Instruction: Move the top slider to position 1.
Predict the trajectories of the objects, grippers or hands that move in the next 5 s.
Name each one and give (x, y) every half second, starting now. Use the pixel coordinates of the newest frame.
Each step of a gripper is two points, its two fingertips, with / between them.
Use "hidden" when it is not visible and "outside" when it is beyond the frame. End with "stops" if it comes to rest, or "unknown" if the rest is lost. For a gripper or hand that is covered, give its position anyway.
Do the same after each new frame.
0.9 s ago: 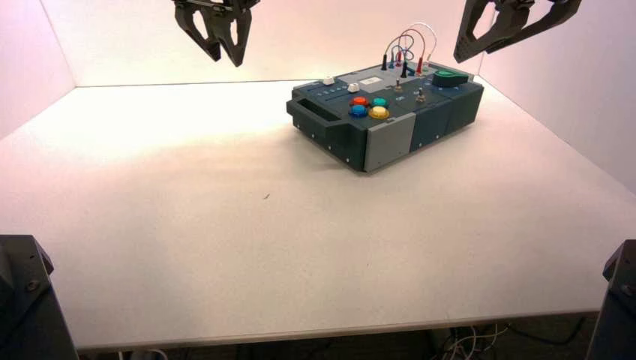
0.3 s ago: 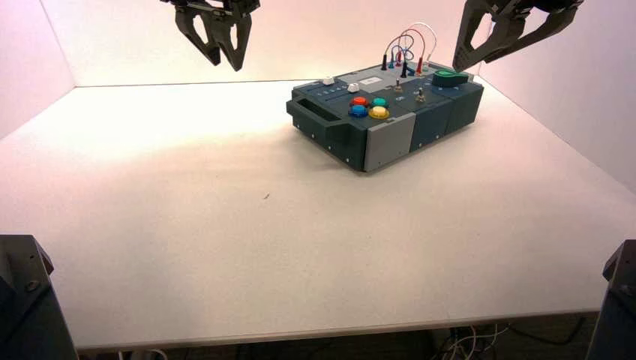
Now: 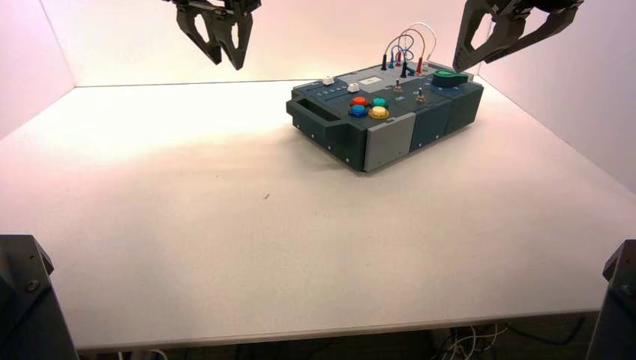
white slider knob: (328, 81) (328, 81) (328, 81) (328, 81) (328, 81) (328, 81) (328, 81) (317, 84) (310, 86) stops
robot's left gripper: (205, 54)/(246, 66) (204, 54)/(246, 66) (194, 30)/(237, 41) (189, 14)/(234, 25) (190, 11)/(235, 22) (190, 7)/(235, 18) (189, 6)/(234, 16) (190, 6)/(235, 17) (189, 6)/(235, 16) (190, 8)/(235, 19) (194, 21)/(238, 32)
robot's right gripper: (449, 65)/(508, 50) (428, 43)/(483, 33) (386, 53)/(419, 45) (360, 48)/(361, 48) (346, 61)/(347, 61) (341, 69)/(343, 68) (338, 76)/(338, 76) (322, 81)/(322, 80) (320, 81)/(320, 81) (353, 43)/(353, 42) (408, 8)/(410, 8)

